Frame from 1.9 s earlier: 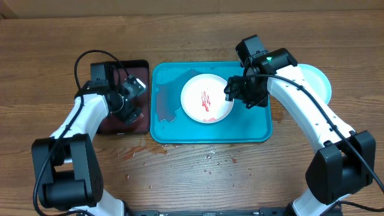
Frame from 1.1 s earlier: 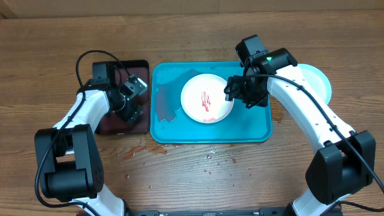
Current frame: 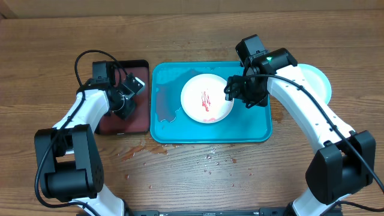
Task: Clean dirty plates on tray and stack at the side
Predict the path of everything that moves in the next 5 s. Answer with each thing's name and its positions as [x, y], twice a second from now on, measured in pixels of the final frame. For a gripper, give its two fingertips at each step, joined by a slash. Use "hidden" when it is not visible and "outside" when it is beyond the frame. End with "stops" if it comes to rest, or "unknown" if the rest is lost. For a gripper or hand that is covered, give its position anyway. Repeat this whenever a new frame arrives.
white plate with red smears: [207, 98] [207, 98] [207, 98] [207, 98] [207, 98] [208, 100] [201, 100] [197, 100] stops
green and orange sponge: hidden hidden hidden [122, 101] hidden [137, 89] [165, 89] hidden hidden hidden hidden
robot's left gripper: [128, 105]/[128, 105] [123, 87]/[123, 87] [124, 92]/[124, 92] [124, 97]/[124, 97] [124, 91]/[124, 91] [138, 92]/[138, 92] [182, 89]/[182, 89] [191, 99]/[191, 99] [197, 104]/[197, 104] [195, 109]/[195, 109] [198, 102]/[198, 102]
robot's right gripper: [229, 98]/[250, 102] [229, 98]/[250, 101] [230, 94]/[251, 96] [231, 100]/[248, 101] [230, 101]/[241, 102] [235, 103]/[235, 103] [225, 105]/[225, 105] stops

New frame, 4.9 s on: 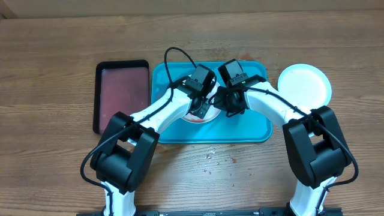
white plate with red smears: [197, 98] [197, 97] [198, 98] [197, 97] [197, 97] [193, 94] [189, 92] [185, 91] [186, 92] stops
robot's left gripper: [197, 104]/[197, 104] [191, 93]/[191, 93] [189, 98]/[189, 98] [191, 102]/[192, 102] [192, 102]/[192, 102] [194, 103]/[194, 103] [187, 101]/[187, 101] [174, 97]/[174, 97] [177, 97]/[177, 97] [191, 104]/[191, 104] [186, 102]/[186, 102]
robot's right gripper: [223, 106]/[223, 106] [223, 105]/[223, 105] [223, 106]/[223, 106] [222, 102]/[222, 102] [221, 100]/[221, 100] [217, 98]/[218, 98] [213, 99]/[213, 99] [210, 102]/[210, 102] [211, 102]/[211, 102] stops

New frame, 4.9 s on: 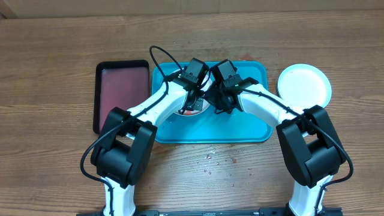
white plate with red smears: [188, 91] [188, 91] [188, 90] [190, 88] [191, 88] [190, 92] [187, 96] [184, 99] stops
robot's left gripper: [188, 103]/[188, 103] [170, 95]/[170, 95] [182, 98]/[182, 98] [192, 92]/[192, 92] [190, 78]/[190, 78] [193, 85]/[193, 85] [183, 92]/[183, 92] [175, 100]/[175, 100] [185, 94]/[185, 94] [193, 90]/[193, 90] [181, 100]/[182, 101]

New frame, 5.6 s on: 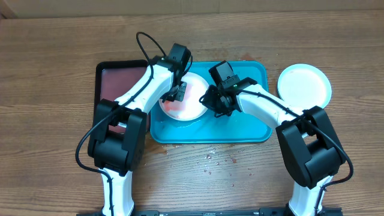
white plate with red smears: [184, 96] [190, 96] [195, 96] [197, 98] [207, 92] [227, 75] [228, 53] [223, 44] [223, 44] [221, 46] [216, 49]
robot's left gripper: [169, 95]/[169, 95] [173, 65]/[173, 65] [115, 81]/[115, 81] [115, 102]/[132, 99] [115, 102]/[141, 97] [100, 81]/[133, 76] [101, 82]/[134, 77] stops
robot's right gripper: [211, 105]/[211, 105] [217, 103]/[217, 104] [222, 104]/[222, 104] [223, 106]/[223, 106] [233, 99]/[233, 99] [261, 73]/[261, 73] [250, 59]/[250, 59] [242, 55]/[242, 55] [244, 53]/[244, 53] [241, 52]/[241, 52] [235, 52]/[235, 52]

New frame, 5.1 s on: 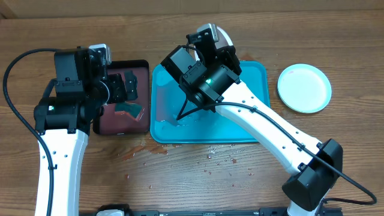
white plate with red smears: [215, 49] [219, 46] [233, 38] [249, 45] [264, 52] [279, 61] [291, 73] [302, 85] [305, 88] stops
robot's left gripper: [102, 84]/[134, 80] [102, 85]/[134, 81] [102, 85]/[134, 80] [102, 85]/[135, 81] [105, 92]/[136, 87] [109, 91]/[141, 87] [109, 90]/[141, 86] [109, 90]/[141, 86] [128, 99]/[160, 101] [122, 148]/[156, 161] [120, 155]/[153, 167]
robot's right gripper: [234, 52]/[234, 52] [238, 47]/[238, 47] [247, 40]/[247, 40] [233, 53]/[233, 53] [251, 66]/[251, 66] [325, 70]/[325, 70] [336, 95]/[336, 96] [330, 91]/[341, 99] [296, 76]/[315, 84] [281, 139]/[303, 140] [272, 151]/[304, 151]

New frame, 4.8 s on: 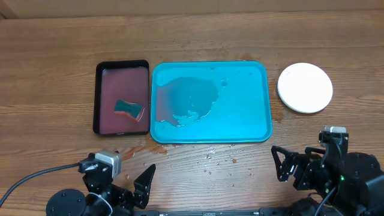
robot's left gripper: [120, 154]/[153, 166] [120, 161]/[153, 171] [106, 152]/[142, 159] [104, 130]/[139, 134] [112, 125]/[145, 130] stops
robot's right gripper: [272, 149]/[304, 150] [272, 152]/[304, 152] [272, 152]/[304, 152] [272, 152]/[304, 152] [272, 152]/[304, 152] [272, 152]/[304, 152] [272, 152]/[304, 152] [263, 131]/[295, 128] [256, 134]/[283, 128] stops

